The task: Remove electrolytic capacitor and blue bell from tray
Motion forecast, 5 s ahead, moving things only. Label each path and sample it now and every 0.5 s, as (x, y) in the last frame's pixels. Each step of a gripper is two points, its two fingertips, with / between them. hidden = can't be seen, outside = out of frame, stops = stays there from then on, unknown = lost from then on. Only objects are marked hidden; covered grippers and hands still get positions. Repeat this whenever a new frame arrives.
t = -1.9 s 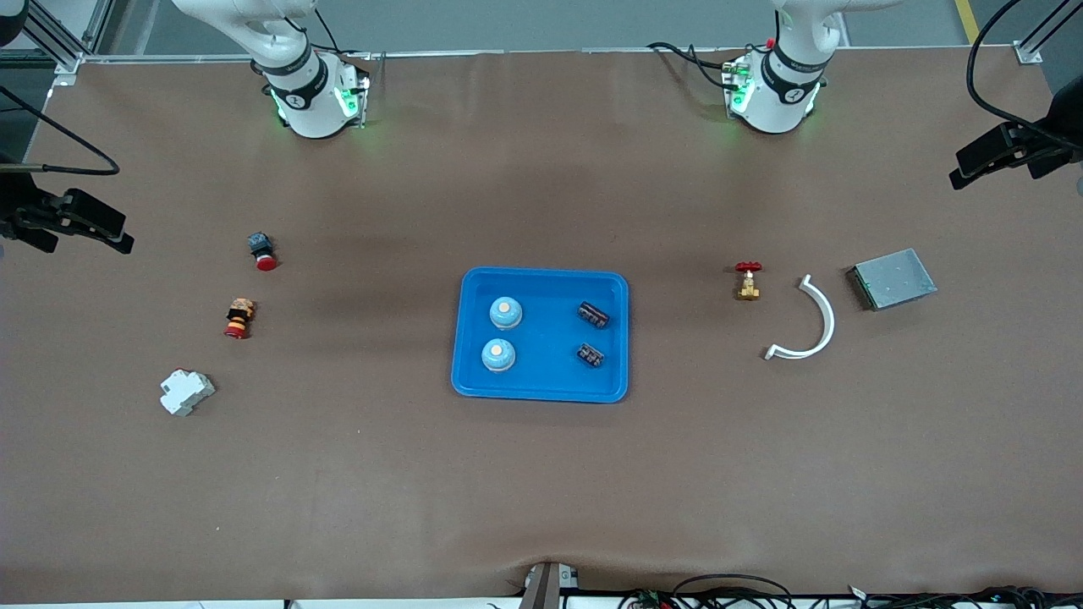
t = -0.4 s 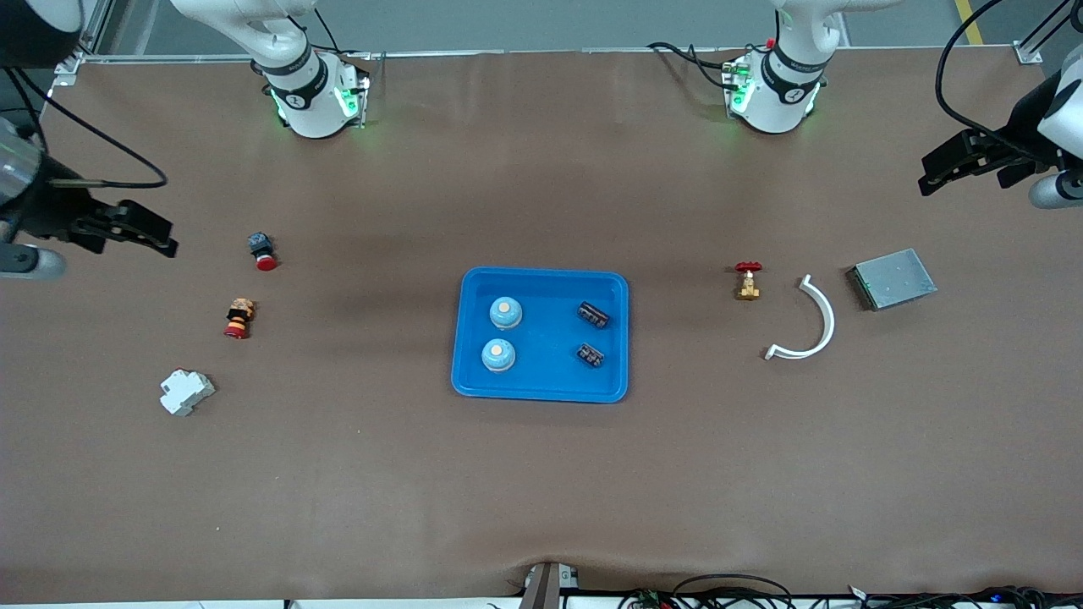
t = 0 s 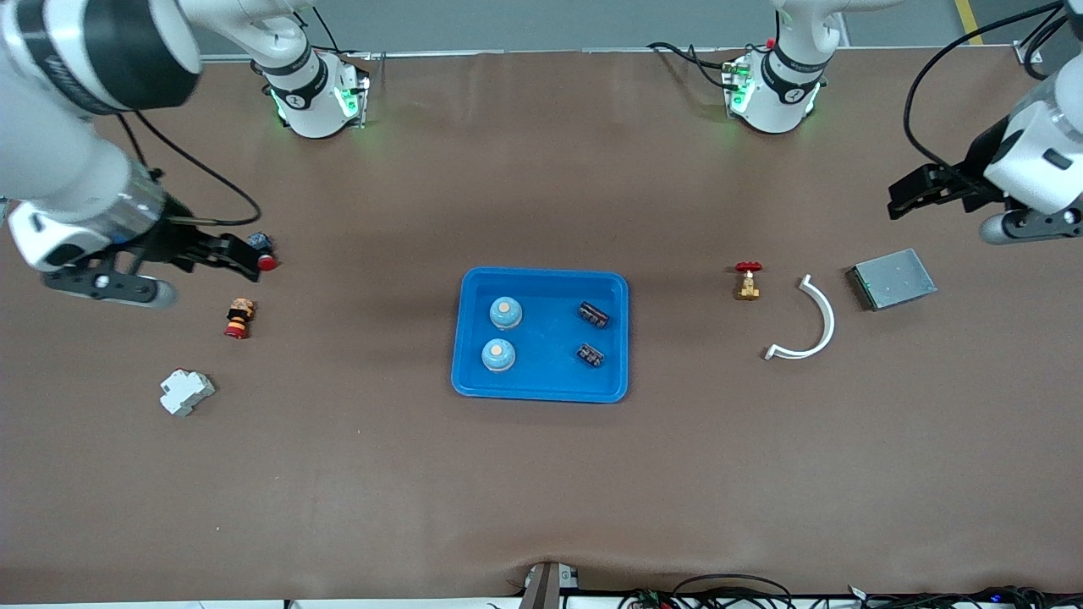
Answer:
blue bell: (504, 313) (504, 313) (504, 313) (504, 313) (504, 313) (504, 313) (504, 313) (504, 313) (504, 313) (507, 320) (461, 320)
robot's left gripper: (893, 213)/(961, 207) (841, 236)/(905, 226) (783, 275)/(841, 262) (686, 281)/(735, 262) (651, 289)/(693, 262) (610, 288)/(647, 259) (594, 307)/(620, 272) (585, 316)/(603, 283) (584, 319)/(596, 295) (589, 325)/(597, 307) (587, 325)/(593, 314)
robot's right gripper: (196, 267)/(256, 275) (304, 285)/(355, 299) (401, 286)/(447, 299) (444, 286)/(488, 298) (470, 302)/(512, 314) (477, 305)/(518, 317) (482, 305)/(523, 316) (487, 311)/(527, 323) (495, 315)/(523, 323) (498, 314)/(527, 322) (451, 320)/(483, 326)

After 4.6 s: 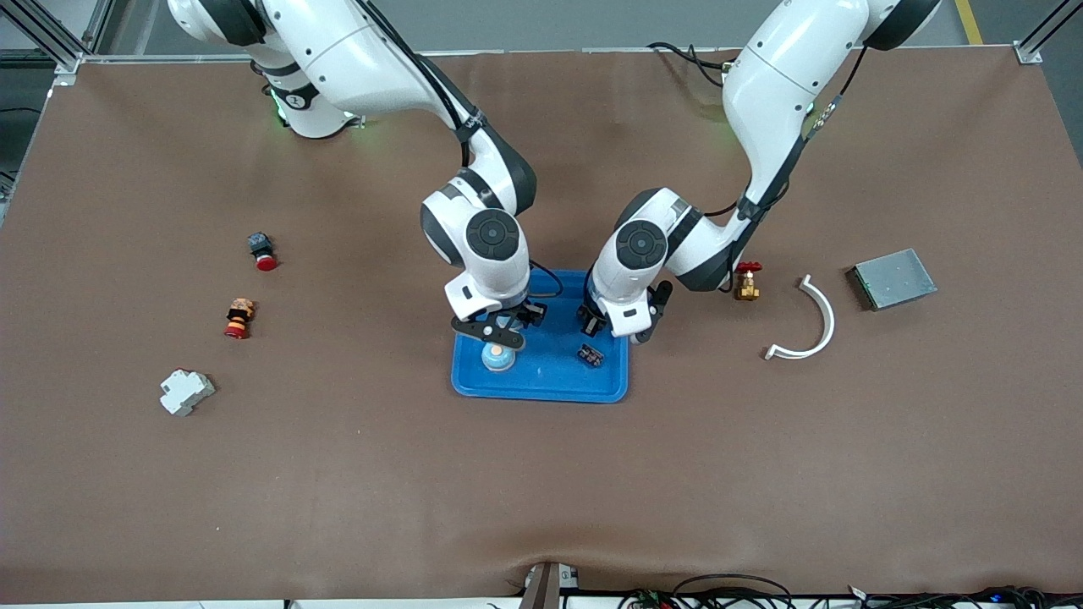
blue bell: (508, 321) (450, 319) (392, 317) (339, 315) (311, 315) (301, 312) (305, 309) (310, 305) (315, 301) hidden hidden
black electrolytic capacitor: (594, 321) hidden hidden hidden hidden hidden hidden hidden (785, 315) stops
robot's left gripper: (588, 325)/(596, 309) (586, 325)/(593, 314) (612, 318)/(620, 307) (720, 339)/(730, 327) (779, 325)/(789, 314) (777, 322)/(787, 312) (782, 323)/(794, 311) (779, 346)/(810, 313) (736, 363)/(765, 325) (651, 381)/(671, 338) (594, 374)/(612, 339)
robot's right gripper: (495, 314)/(525, 323) (438, 321)/(471, 326) (373, 321)/(408, 321) (325, 314)/(358, 310) (296, 318)/(327, 312) (282, 318)/(312, 311) (287, 313)/(316, 307) (297, 309)/(325, 304) (300, 310)/(328, 304) (293, 310)/(334, 302) (299, 313)/(342, 307)

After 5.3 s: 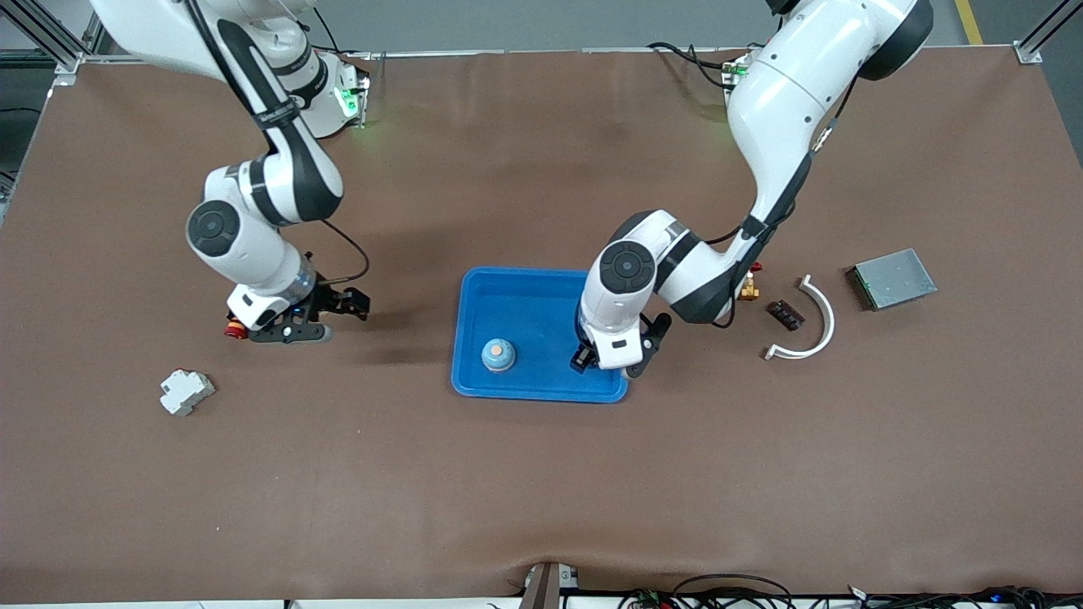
robot's left gripper: (581, 363)/(600, 334) (577, 358)/(589, 340) (582, 359)/(590, 346) (579, 364)/(590, 348) (579, 368)/(588, 355) (620, 373)/(629, 359) (746, 385)/(757, 371) (840, 377)/(853, 366) (833, 379)/(846, 369) (827, 389)/(860, 364) (835, 393)/(875, 364)
robot's right gripper: (318, 319)/(363, 316) (395, 311)/(440, 315) (447, 320)/(490, 328) (462, 332)/(505, 345) (469, 344)/(511, 357) (478, 351)/(519, 365) (483, 348)/(524, 361) (484, 356)/(514, 364) (484, 356)/(513, 364) (478, 351)/(508, 361) (397, 378)/(431, 382)

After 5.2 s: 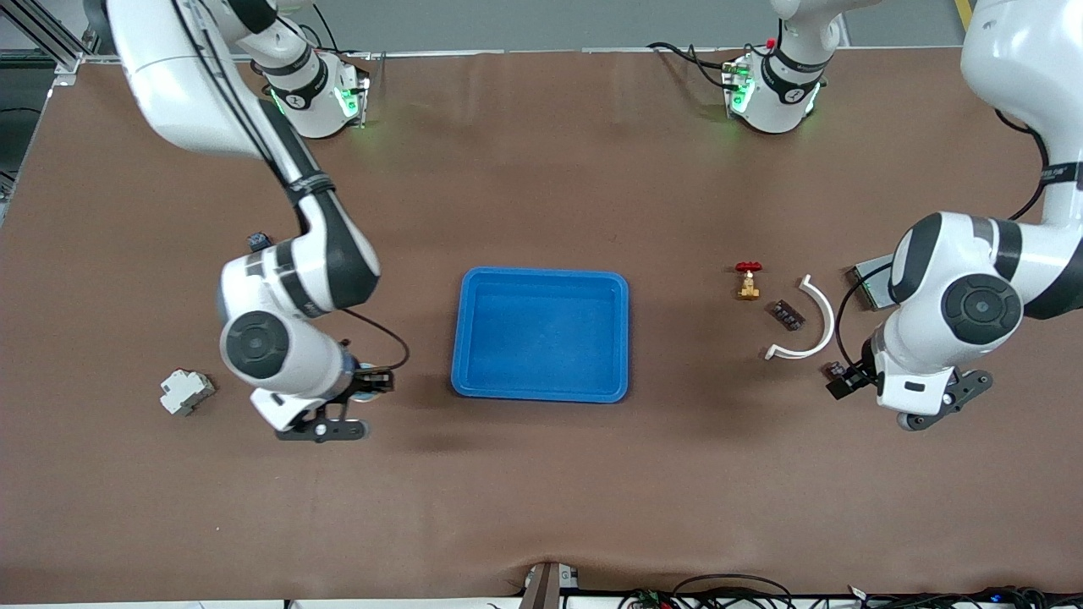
blue bell: (360, 387) (310, 387) (301, 376) (303, 362) (305, 355) stops
robot's left gripper: (841, 386)/(885, 357) (874, 361)/(924, 328) (894, 308)/(954, 282) (949, 256)/(1016, 238) (977, 213)/(1047, 201) (960, 208)/(1031, 198) (953, 210)/(1023, 200) (947, 206)/(1018, 197) (938, 205)/(1006, 198) (936, 205)/(1005, 198) (947, 205)/(1018, 197)
robot's right gripper: (344, 388)/(379, 387) (286, 394)/(320, 387) (285, 381)/(316, 373) (288, 370)/(318, 361) (288, 360)/(318, 351) (289, 355)/(319, 346) (289, 356)/(318, 347) (285, 358)/(315, 349) (276, 358)/(319, 346) (265, 363)/(309, 350) (220, 360)/(270, 347)

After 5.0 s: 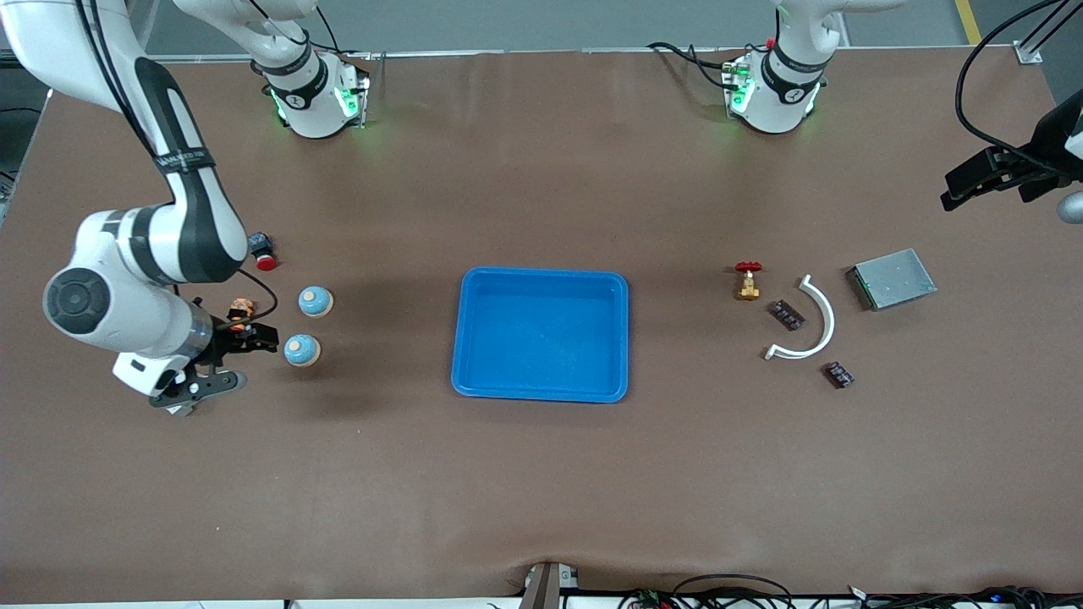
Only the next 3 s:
robot's right gripper: (224, 361)/(273, 348) (173, 339)/(226, 330) (94, 280)/(159, 273) (57, 245)/(127, 244) (35, 221)/(107, 221) (24, 231)/(97, 232) (24, 233)/(97, 234)

